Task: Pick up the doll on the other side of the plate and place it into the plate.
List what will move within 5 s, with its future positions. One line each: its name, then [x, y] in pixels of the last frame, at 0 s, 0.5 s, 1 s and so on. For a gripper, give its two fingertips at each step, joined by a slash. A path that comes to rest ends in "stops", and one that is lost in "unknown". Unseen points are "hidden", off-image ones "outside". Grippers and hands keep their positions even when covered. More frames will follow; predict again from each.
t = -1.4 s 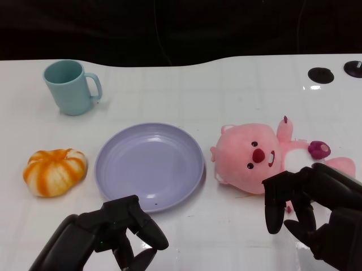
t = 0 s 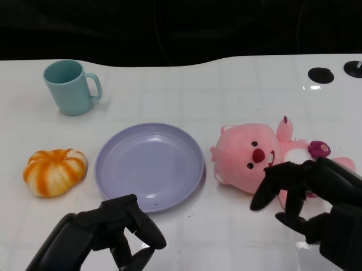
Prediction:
pink plush doll: [273, 161] [273, 161] [272, 159] [272, 155] [271, 149] [264, 143] [258, 146] [261, 144] [250, 135] [205, 115] [153, 128]
left gripper: [154, 248]/[164, 246] [156, 249]/[167, 246] [157, 250]/[168, 247] [156, 252]/[167, 249] [154, 255]/[165, 251] [152, 260]/[163, 256] [151, 261]/[161, 257] [152, 263]/[162, 260] [156, 264]/[166, 261] [166, 266]/[177, 264] [173, 268]/[184, 265]
right gripper: [276, 215]/[253, 208] [284, 206]/[270, 158] [287, 195]/[280, 129] [281, 182]/[279, 131] [276, 168]/[277, 129] [269, 159]/[271, 124] [265, 162]/[264, 127] [268, 161]/[269, 127] [260, 153]/[261, 118] [219, 134]/[217, 95] [168, 145]/[165, 105]

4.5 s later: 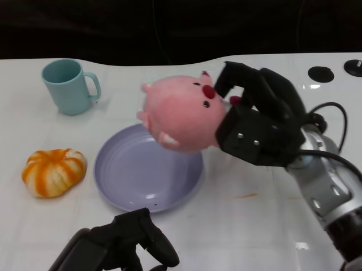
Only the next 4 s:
pink plush doll: [205, 115] [153, 128] [143, 152] [144, 152] stops
left gripper: [166, 266]/[177, 264] [173, 268]/[184, 265] [175, 268]/[186, 265] [175, 264]/[186, 261] [175, 260]/[187, 258] [171, 258]/[183, 255] [162, 257]/[173, 254] [155, 258]/[166, 256] [154, 260]/[165, 257]
right gripper: [219, 134]/[217, 95] [168, 145]/[165, 105] [161, 150]/[144, 111] [184, 156]/[164, 113] [208, 165]/[186, 124] [249, 195]/[229, 185] [275, 219]/[260, 225] [279, 226]/[265, 234] [278, 228]/[264, 235]

